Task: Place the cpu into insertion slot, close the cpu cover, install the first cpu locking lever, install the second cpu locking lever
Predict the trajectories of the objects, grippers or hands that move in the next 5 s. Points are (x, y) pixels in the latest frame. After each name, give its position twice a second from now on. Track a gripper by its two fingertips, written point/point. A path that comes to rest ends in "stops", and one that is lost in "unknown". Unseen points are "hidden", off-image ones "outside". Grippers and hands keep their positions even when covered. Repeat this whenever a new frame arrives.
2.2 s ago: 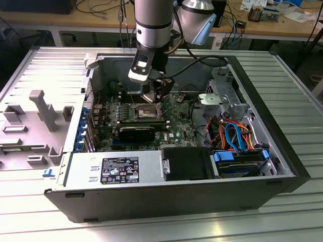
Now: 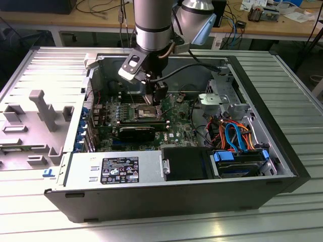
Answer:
silver square CPU: (151, 100) (151, 101) (151, 101) (151, 101) (152, 102) (152, 102) (151, 102) (151, 103) (150, 103) (147, 103) (144, 103)
gripper: (155, 104)/(150, 94) (155, 105)/(150, 95) (154, 105)/(151, 95) (154, 106)/(151, 95) (154, 106)/(152, 96) (153, 106)/(152, 96) (152, 107)/(152, 96) (152, 107)/(151, 97) (151, 107)/(150, 97) (146, 108)/(146, 97) (144, 108)/(143, 97)

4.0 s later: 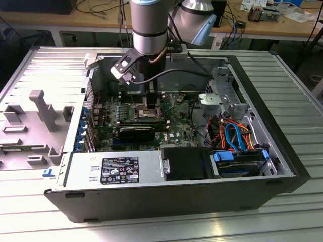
silver square CPU: (150, 103) (147, 103) (144, 103) (141, 103) (141, 103) (141, 103) (141, 103) (143, 103) (143, 104) stops
gripper: (151, 107)/(150, 97) (146, 108)/(146, 97) (144, 108)/(143, 97) (141, 108)/(141, 98) (138, 108)/(138, 98) (138, 109)/(138, 99) (141, 109)/(140, 99) (142, 108)/(142, 97) (143, 108)/(142, 97) (144, 109)/(143, 99) (145, 111)/(144, 101)

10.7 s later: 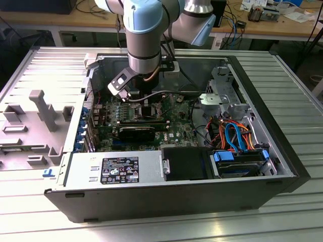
gripper: (146, 117)/(146, 106) (146, 117)/(146, 106) (146, 117)/(146, 106) (146, 117)/(146, 105) (146, 116)/(146, 104) (146, 115)/(146, 103) (146, 111)/(146, 107) (146, 109)/(146, 109) (148, 110)/(148, 110) (150, 110)/(150, 110) (150, 112)/(150, 112)

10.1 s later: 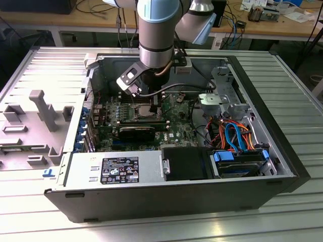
gripper: (153, 111)/(153, 111) (152, 110)/(152, 110) (152, 110)/(152, 109) (152, 110)/(151, 109) (150, 110)/(150, 110) (149, 112)/(149, 111) (149, 112)/(149, 112) (149, 110)/(149, 110) (149, 107)/(149, 107) (149, 103)/(149, 103) (149, 100)/(149, 100)

